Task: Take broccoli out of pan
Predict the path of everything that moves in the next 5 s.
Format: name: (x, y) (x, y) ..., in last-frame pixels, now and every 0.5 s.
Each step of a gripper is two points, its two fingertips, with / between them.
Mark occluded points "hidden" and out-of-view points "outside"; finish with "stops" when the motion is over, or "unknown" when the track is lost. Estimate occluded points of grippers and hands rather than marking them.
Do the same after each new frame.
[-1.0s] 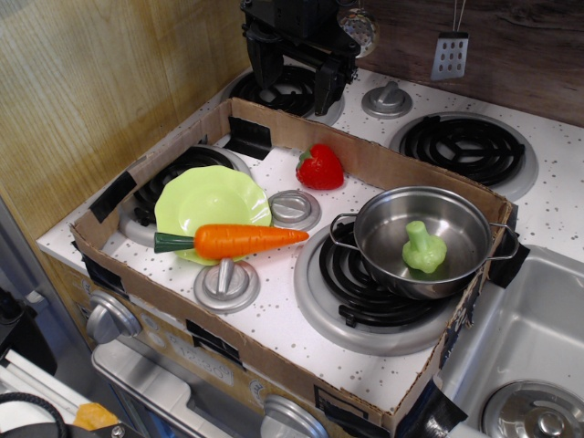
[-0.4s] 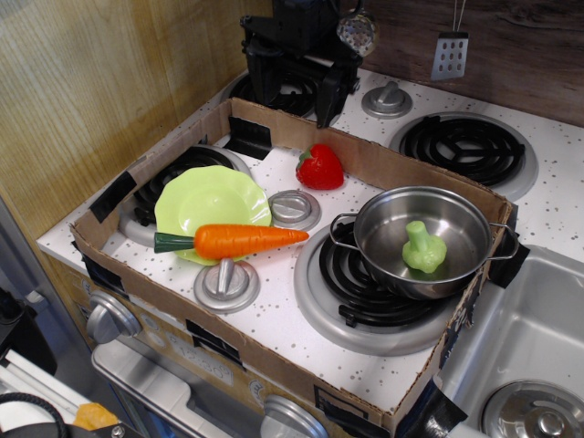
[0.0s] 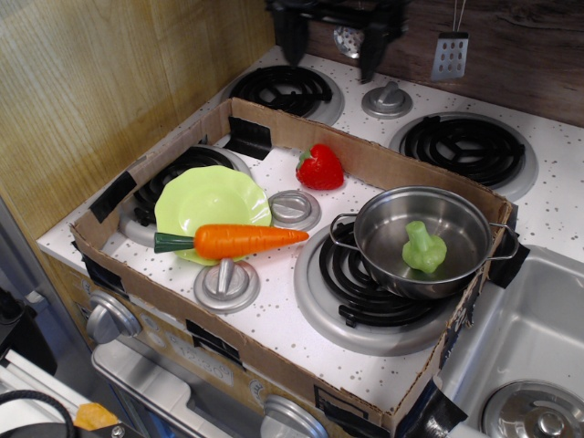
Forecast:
green toy broccoli: (423, 249) (423, 249) (423, 249) (423, 249) (423, 249) (421, 250) (411, 252) (414, 225) (391, 170) (305, 185) (290, 255)
black robot gripper: (293, 65)/(366, 81) (358, 136)/(443, 154) (410, 211)/(500, 228) (399, 221)/(485, 240) (383, 235)/(464, 253) (377, 251)/(453, 267) (380, 266)/(438, 276) (384, 237)/(443, 248) (359, 186)/(418, 197) (275, 202)/(334, 211) (261, 271)/(319, 278)

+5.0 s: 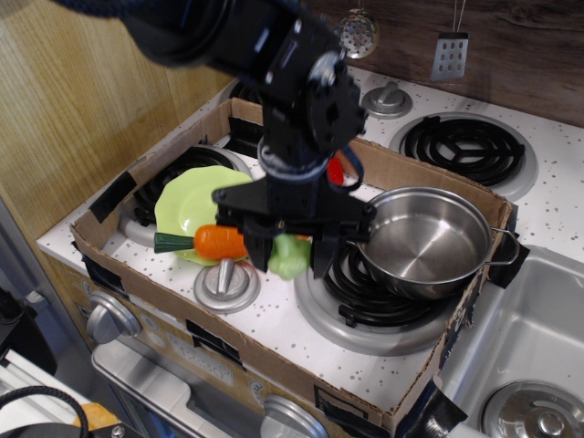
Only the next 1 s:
green toy broccoli: (290, 255) (288, 302) (281, 324)
black robot gripper: (261, 271)/(319, 278) (256, 318)/(316, 323) (234, 337)/(310, 343)

